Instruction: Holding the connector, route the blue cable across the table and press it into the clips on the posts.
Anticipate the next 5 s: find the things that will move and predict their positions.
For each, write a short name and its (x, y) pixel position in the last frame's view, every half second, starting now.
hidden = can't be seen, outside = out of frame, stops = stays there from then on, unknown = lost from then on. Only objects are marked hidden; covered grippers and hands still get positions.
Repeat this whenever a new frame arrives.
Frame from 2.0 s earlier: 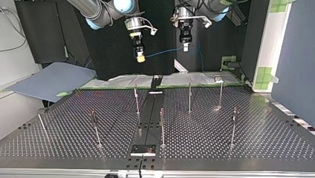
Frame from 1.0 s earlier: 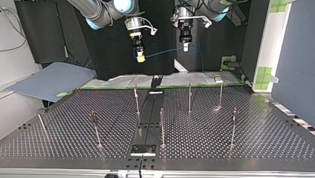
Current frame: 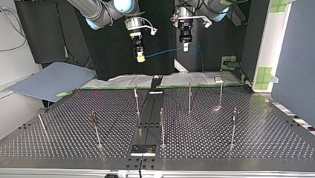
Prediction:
blue cable with connector: (180, 49) (180, 49) (181, 49) (184, 48) (188, 46) (191, 42) (191, 46) (194, 55) (198, 64) (203, 71) (207, 78)
robot's left gripper: (186, 51) (186, 51) (186, 51) (186, 51) (194, 48) (200, 40) (196, 46) (206, 54) (218, 64) (231, 74) (237, 84)
robot's right gripper: (142, 59) (142, 59) (142, 59) (144, 52) (145, 51) (145, 51) (149, 55) (156, 67) (161, 77) (170, 79) (177, 83)

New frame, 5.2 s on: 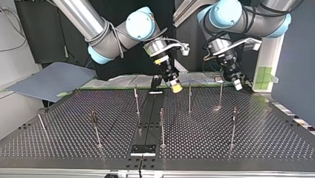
blue cable with connector: (209, 80) (213, 88) (217, 96) (220, 103) (223, 111) (225, 114) (226, 113) (225, 111) (220, 109) (216, 108) (215, 109)
robot's left gripper: (240, 89) (244, 96) (247, 102) (252, 109) (256, 116) (258, 124) (260, 122) (258, 115) (248, 105) (246, 97) (230, 96)
robot's right gripper: (177, 86) (181, 92) (183, 103) (187, 112) (190, 125) (190, 124) (189, 121) (186, 118) (181, 115) (176, 112) (174, 113)

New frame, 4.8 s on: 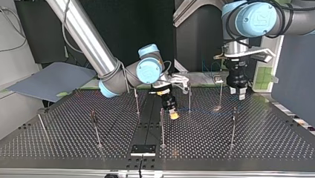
blue cable with connector: (216, 108) (215, 109) (214, 111) (214, 111) (214, 111) (215, 112) (214, 111) (213, 105) (213, 98) (211, 91) (210, 89)
robot's left gripper: (239, 96) (222, 102) (208, 111) (206, 113) (212, 120) (215, 122) (215, 122) (212, 114) (213, 104) (208, 91) (205, 79)
robot's right gripper: (174, 113) (173, 113) (169, 115) (167, 115) (167, 116) (167, 116) (167, 116) (166, 109) (167, 98) (170, 91) (168, 88)

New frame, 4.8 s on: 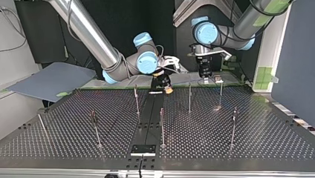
blue cable with connector: (211, 89) (210, 89) (209, 89) (209, 92) (209, 96) (209, 99) (209, 98) (208, 94) (207, 90) (206, 90) (204, 90)
robot's left gripper: (207, 84) (203, 77) (201, 84) (201, 89) (204, 101) (208, 104) (208, 102) (207, 94) (203, 83) (195, 81) (187, 81)
robot's right gripper: (169, 88) (168, 88) (165, 90) (163, 91) (158, 95) (156, 99) (156, 98) (156, 98) (158, 97) (157, 97) (154, 99)

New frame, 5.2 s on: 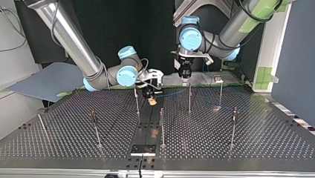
blue cable with connector: (204, 90) (204, 92) (204, 94) (204, 94) (204, 94) (204, 94) (203, 94) (203, 94) (202, 95) (200, 97) (198, 99)
robot's left gripper: (184, 83) (180, 87) (178, 98) (179, 94) (177, 96) (174, 97) (173, 97) (174, 96) (178, 102) (178, 106) (179, 109)
robot's right gripper: (153, 99) (153, 99) (153, 99) (152, 100) (152, 100) (152, 100) (152, 100) (151, 103) (147, 108) (140, 110) (131, 115)

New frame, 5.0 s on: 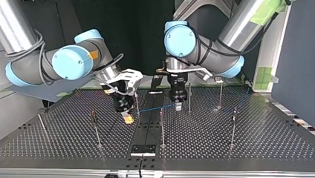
blue cable with connector: (198, 99) (198, 99) (198, 101) (195, 104) (193, 106) (192, 105) (190, 103) (188, 102) (186, 101) (184, 101) (183, 101)
robot's left gripper: (179, 109) (175, 112) (177, 117) (177, 127) (181, 130) (181, 125) (179, 114) (172, 104) (158, 103) (145, 104) (145, 113)
robot's right gripper: (131, 115) (136, 113) (137, 113) (131, 122) (125, 124) (124, 124) (121, 125) (118, 126) (112, 127) stops

